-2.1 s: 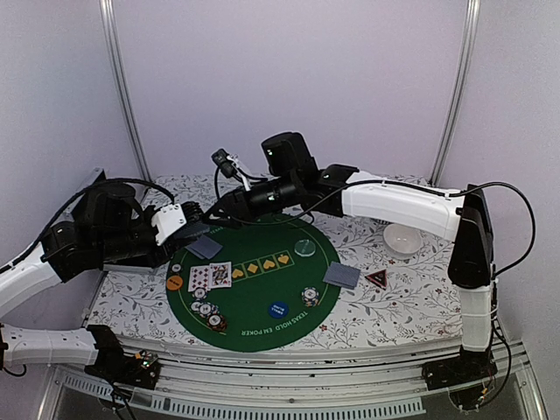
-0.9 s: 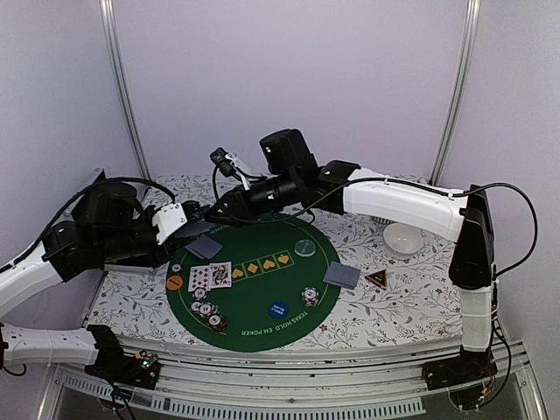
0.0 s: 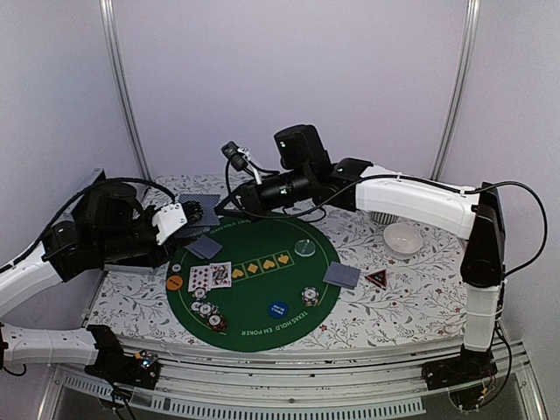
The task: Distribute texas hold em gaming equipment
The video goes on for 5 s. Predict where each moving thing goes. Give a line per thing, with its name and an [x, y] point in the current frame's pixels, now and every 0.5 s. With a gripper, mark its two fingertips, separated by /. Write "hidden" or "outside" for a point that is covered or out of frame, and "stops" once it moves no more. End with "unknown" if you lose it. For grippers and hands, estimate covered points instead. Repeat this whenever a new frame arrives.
blue-backed playing card with black pips: [200, 210] [255, 208] [292, 240] [299, 248] [299, 248] [299, 248] [297, 247] [296, 238] hidden hidden hidden
blue-backed playing card: [191, 228] [185, 218] [182, 216] [182, 215] [183, 216] [184, 216] [184, 216] [184, 216] [181, 215] stops
deck of blue-backed cards: [190, 230] [185, 219] [182, 216] [182, 216] [183, 217] [184, 217] [184, 217] [184, 217] [181, 216] stops
robot's left gripper: [188, 224]/[194, 239] [178, 214]/[186, 229] [175, 212]/[184, 226] [177, 213]/[185, 227] [177, 213]/[186, 227] [178, 214]/[186, 228] [178, 214]/[186, 228] [178, 214]/[186, 228] [177, 212]/[185, 226] stops
robot's right gripper: [218, 210]/[218, 210] [273, 185]/[273, 185] [268, 228]/[268, 227] [300, 215]/[318, 211] [301, 233]/[312, 233] [304, 237]/[310, 238] [306, 239]/[307, 239] [306, 230]/[307, 230] [269, 217]/[270, 217] [238, 273]/[239, 273] [234, 274]/[234, 274]

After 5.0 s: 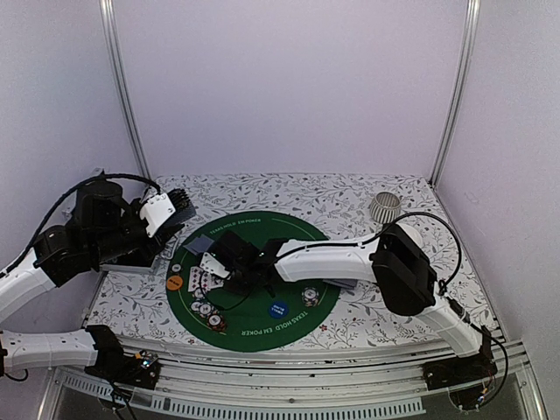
red and black triangular marker: hidden hidden hidden hidden [378, 278] [378, 278] [378, 278] [378, 278] [378, 278] [379, 278] [371, 266]
robot's right gripper: [233, 273]/[233, 273] [236, 277]/[236, 276] [234, 278]/[234, 277] [228, 287]/[234, 277] [238, 242]/[252, 233] [312, 239]/[345, 230] [360, 277]/[393, 274] [359, 274]/[387, 274] [363, 276]/[389, 276] [366, 276]/[387, 275] [361, 268]/[382, 266]

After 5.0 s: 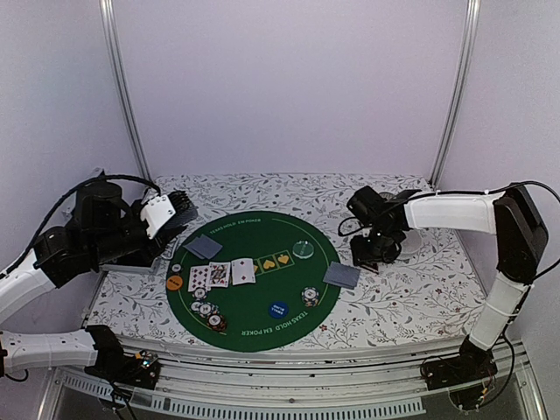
blue-backed playing card: [180, 217] [180, 217] [181, 217] [183, 219] [188, 226] stops
deck of blue-backed cards: [180, 218] [180, 218] [181, 218] [183, 220] [188, 226] stops
red and black triangular marker: [370, 265] hidden hidden [289, 333] stops
robot's left gripper: [175, 212]/[184, 227] [176, 212]/[184, 227] [176, 212]/[184, 227] [179, 215]/[188, 230] [188, 223]/[194, 238] [187, 226]/[194, 242] [188, 230]/[194, 246] [192, 228]/[197, 243] [192, 228]/[198, 243] [192, 225]/[198, 240] [193, 223]/[199, 238]
robot's right gripper: [354, 263]/[375, 260] [243, 304]/[257, 286] [269, 345]/[279, 326] [262, 327]/[281, 295] [214, 216]/[234, 205] [190, 220]/[207, 214] [199, 225]/[220, 216] [199, 229]/[214, 216] [190, 228]/[209, 215] [205, 221]/[223, 211] [188, 222]/[207, 209]

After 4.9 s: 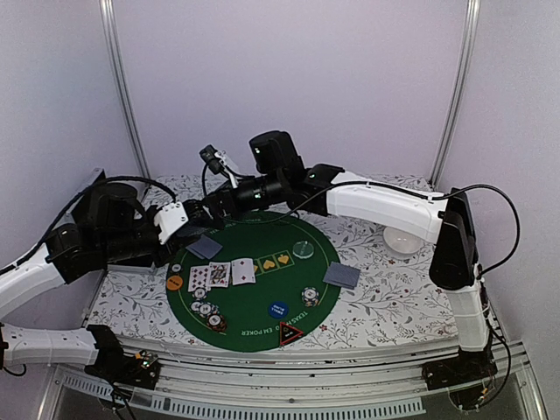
blue-backed playing card: [190, 228] [193, 229] [197, 227] [202, 218] [207, 206] [212, 193] [228, 201] [252, 226] [270, 248] [270, 258] [266, 262]
robot's right gripper: [188, 218]/[206, 204] [197, 223]/[211, 214] [201, 222]/[216, 211] [203, 218]/[213, 210] [208, 210]/[212, 208] [215, 203]/[215, 203] [253, 180]/[253, 180] [277, 234]/[277, 234] [270, 249]/[272, 250] [257, 261]/[270, 266] [260, 262]/[274, 264]

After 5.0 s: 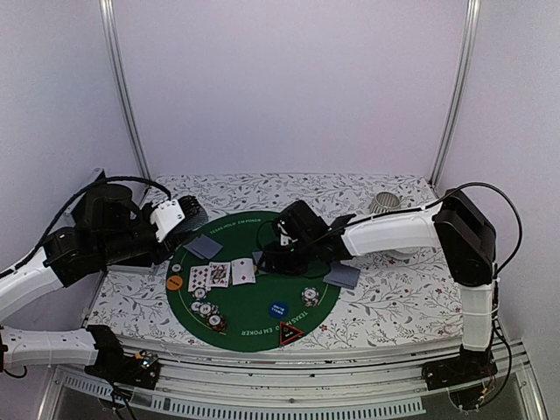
blue-backed playing card: [190, 220] [190, 220] [190, 220] [190, 220] [190, 222] [190, 226] [190, 227] [191, 228] [195, 223] [200, 216] [224, 206]
robot's right gripper: [259, 265]/[274, 268] [270, 249]/[282, 249] [266, 257]/[274, 256] [263, 257]/[275, 256] [203, 194]/[221, 181] [188, 223]/[207, 205] [194, 218]/[215, 201] [200, 216]/[208, 209] [208, 213]/[209, 211] [209, 212]/[212, 208] [214, 206]/[214, 206]

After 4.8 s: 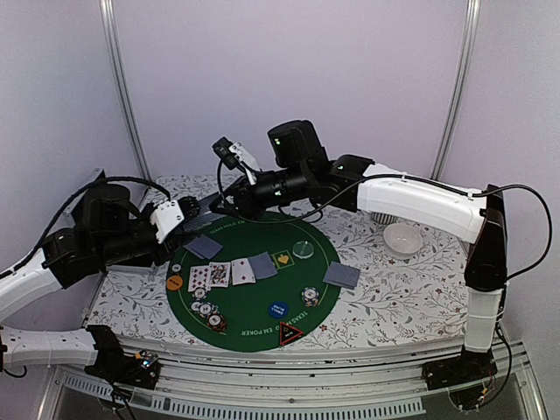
blue-backed playing card: [204, 212] [267, 194] [296, 206] [285, 245] [277, 252] [275, 256] stops
deck of blue-backed cards: [192, 223] [190, 220] [190, 217] [190, 213] [188, 211] [188, 212] [189, 212] [191, 214] stops
robot's right gripper: [213, 207]/[215, 205] [238, 192]/[239, 192] [305, 230]/[305, 231] [288, 251]/[288, 252] [276, 252]/[278, 258] [271, 248]/[275, 263] [260, 228]/[269, 241] [267, 250]/[282, 252] [273, 256]/[288, 255] [277, 258]/[287, 257] [285, 256]/[286, 256]

